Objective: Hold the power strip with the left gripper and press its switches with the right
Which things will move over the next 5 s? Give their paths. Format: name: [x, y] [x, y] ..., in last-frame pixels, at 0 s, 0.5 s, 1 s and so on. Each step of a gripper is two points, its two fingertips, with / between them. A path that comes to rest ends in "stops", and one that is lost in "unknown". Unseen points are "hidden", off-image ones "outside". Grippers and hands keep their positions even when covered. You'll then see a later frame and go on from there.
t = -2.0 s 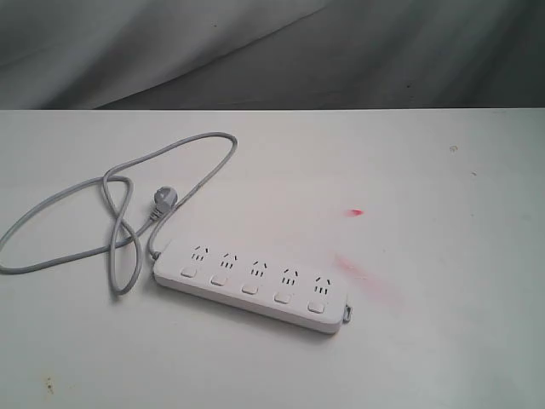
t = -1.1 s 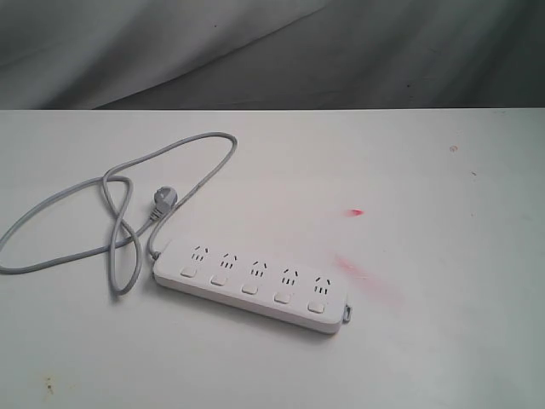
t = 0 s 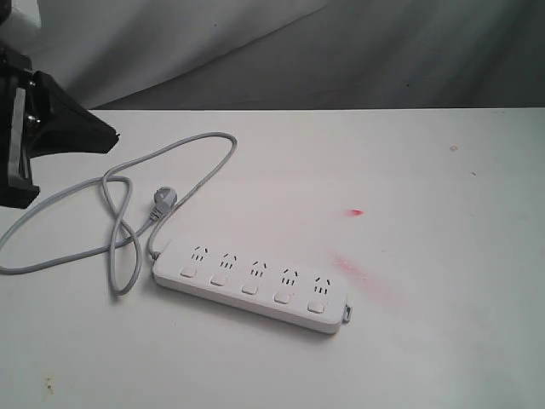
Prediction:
white power strip: [252, 285] [252, 285] [252, 285] [252, 285] [252, 285] [252, 285] [252, 285] [254, 284] [258, 282] [259, 279] [260, 275]
robot's left gripper: [116, 145]/[116, 145] [153, 207]/[153, 207] [160, 198]/[152, 238] [165, 196]/[147, 260] [184, 211]/[165, 271] [183, 227]/[161, 283] [186, 239]/[166, 294] [185, 239]/[168, 294] [190, 240]/[177, 288] stops

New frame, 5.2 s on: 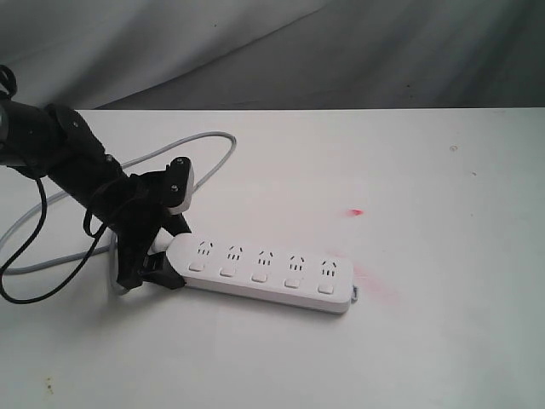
robot's right gripper: outside outside outside outside outside [489, 218]/[489, 218] [312, 185]/[312, 185] [223, 210]/[223, 210] [221, 222]/[221, 222] [207, 231]/[207, 231] [196, 247]/[215, 212]

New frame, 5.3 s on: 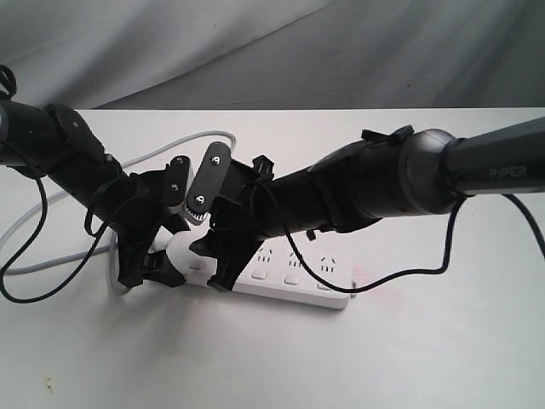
robot's right gripper: [192, 248]/[207, 211] [186, 249]/[201, 213] [187, 254]/[200, 218] [189, 261]/[202, 225] [192, 264]/[202, 227] [195, 267]/[204, 230] [197, 244]/[205, 205] [221, 261]/[229, 221] [225, 254]/[234, 215] [227, 263]/[236, 224] [226, 262]/[235, 223]

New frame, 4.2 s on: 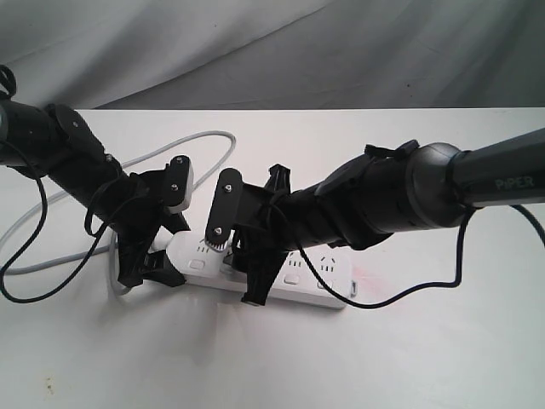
robot's right gripper: [227, 261]/[236, 222] [227, 263]/[236, 224] [223, 262]/[233, 223] [219, 269]/[228, 230] [221, 264]/[231, 225] [223, 252]/[234, 213] [224, 263]/[235, 225] [225, 276]/[235, 239] [225, 248]/[237, 208] [250, 230]/[263, 191] [249, 256]/[261, 218]

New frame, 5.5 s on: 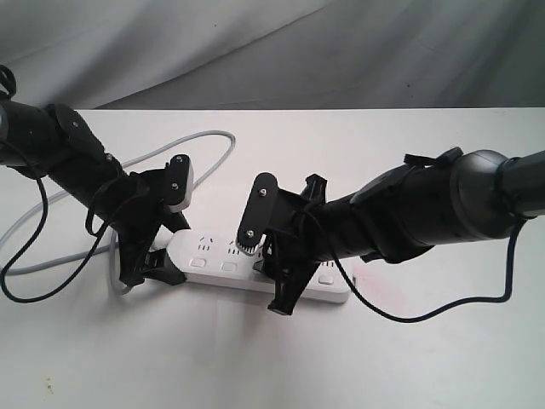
robot's right gripper: [257, 270]/[268, 232] [255, 278]/[267, 241] [280, 251]/[294, 211] [287, 273]/[300, 235] [291, 273]/[305, 236] [288, 277]/[302, 240] [282, 280]/[296, 243] [303, 258]/[319, 220] [323, 267]/[339, 230] [322, 274]/[337, 237] [317, 270]/[332, 233]

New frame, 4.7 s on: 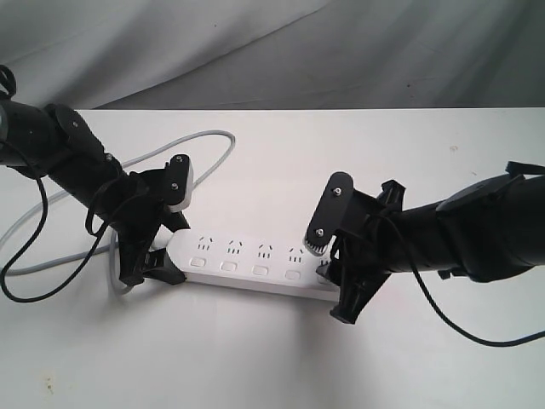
robot's right gripper: [320, 271]/[335, 234] [317, 270]/[332, 233] [320, 283]/[336, 246] [323, 288]/[339, 253] [328, 235]/[348, 197] [343, 147]/[344, 145] [343, 139]/[343, 139] [346, 137]/[346, 137] [415, 51]/[415, 51] outside outside

